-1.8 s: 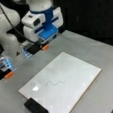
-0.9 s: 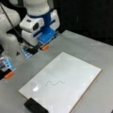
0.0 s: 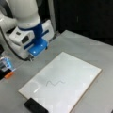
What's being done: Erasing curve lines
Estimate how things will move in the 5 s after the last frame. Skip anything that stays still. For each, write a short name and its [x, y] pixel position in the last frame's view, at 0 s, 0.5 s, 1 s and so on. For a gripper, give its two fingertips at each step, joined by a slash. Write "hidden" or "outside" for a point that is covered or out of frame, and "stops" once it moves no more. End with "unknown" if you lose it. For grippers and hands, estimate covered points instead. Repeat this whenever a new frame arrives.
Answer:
gripper: [33, 60]/[45, 49] [27, 68]/[41, 58] [25, 73]/[38, 62] [22, 79]/[35, 67] [23, 88]/[37, 75] [24, 96]/[38, 83] [21, 100]/[36, 87] [23, 107]/[37, 93] [25, 110]/[39, 96] [23, 110]/[37, 96] [24, 109]/[37, 96]

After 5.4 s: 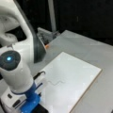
gripper: [25, 110]/[39, 97] [26, 111]/[39, 98] [27, 111]/[41, 99] outside/[42, 100] outside/[42, 102] outside/[43, 103] outside/[44, 103] outside/[44, 103] outside/[43, 104] outside/[41, 106] [33, 111]/[41, 103]

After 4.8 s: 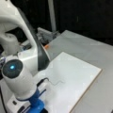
black whiteboard eraser: [36, 107] [36, 102] [34, 95] [35, 85] [36, 82] [37, 82] [38, 84] [39, 85] [39, 85] [40, 85] [44, 85]
gripper: outside/[41, 106] [31, 105]/[39, 97] [28, 97]/[37, 91] [29, 85]/[39, 79] [31, 81]/[40, 76] [31, 81]/[40, 77] [34, 83]/[43, 80] [35, 83]/[44, 80] [35, 84]/[43, 80] [36, 85]/[44, 81] [40, 84]/[48, 81]

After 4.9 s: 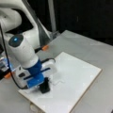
black whiteboard eraser: [43, 85] [46, 86] [50, 86] [54, 84] [60, 81] [68, 80] [71, 80] [56, 72] [46, 71] [41, 75] [38, 80]
gripper: [40, 84]/[48, 81] [43, 85]/[51, 81] [46, 85]/[54, 81] [51, 83]/[58, 79] [56, 81]/[63, 77] [64, 80]/[71, 76] [66, 79]/[74, 75] [50, 72]/[58, 69] [42, 71]/[51, 68] [36, 75]/[44, 70] [33, 80]/[41, 74]

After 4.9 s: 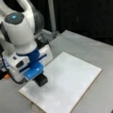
black whiteboard eraser: [39, 78] [36, 86] [36, 95] [36, 98] [36, 100] [36, 102] [36, 104] [36, 105] stops
gripper: [33, 79]/[41, 73] [31, 88]/[38, 81] [30, 98]/[38, 89] [32, 105]/[39, 96] [31, 106]/[39, 97] [32, 108]/[39, 99] [32, 110]/[39, 102] [32, 111]/[40, 103] [33, 111]/[41, 103] stops

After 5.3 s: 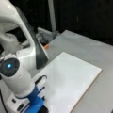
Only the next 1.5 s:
gripper: outside/[43, 101] [30, 111]/[43, 97] [27, 97]/[42, 86] [32, 89]/[47, 80]

